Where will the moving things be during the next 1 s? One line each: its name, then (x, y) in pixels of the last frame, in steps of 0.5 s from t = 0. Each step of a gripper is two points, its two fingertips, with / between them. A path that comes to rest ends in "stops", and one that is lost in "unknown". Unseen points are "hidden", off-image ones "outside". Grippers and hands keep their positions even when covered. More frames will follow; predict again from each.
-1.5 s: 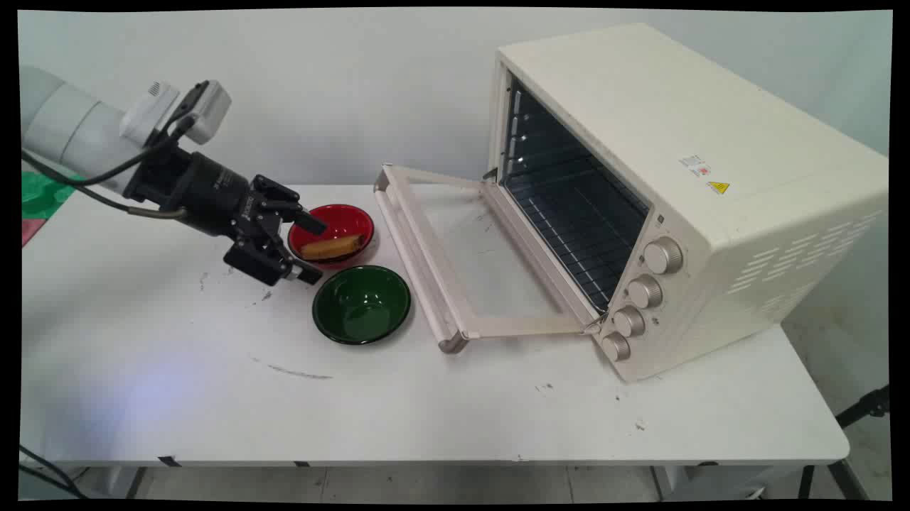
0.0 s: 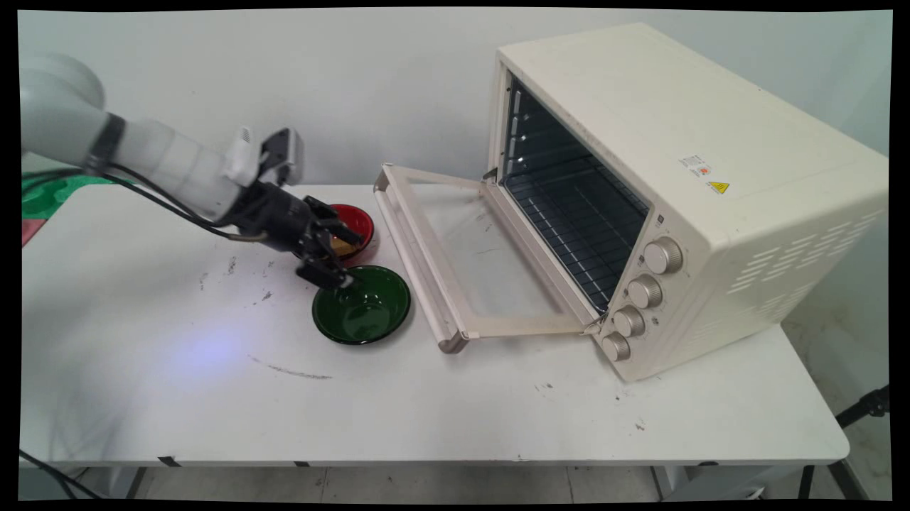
robot gripper: (358, 241)/(350, 284) (389, 255)/(389, 279) (406, 253)/(406, 263)

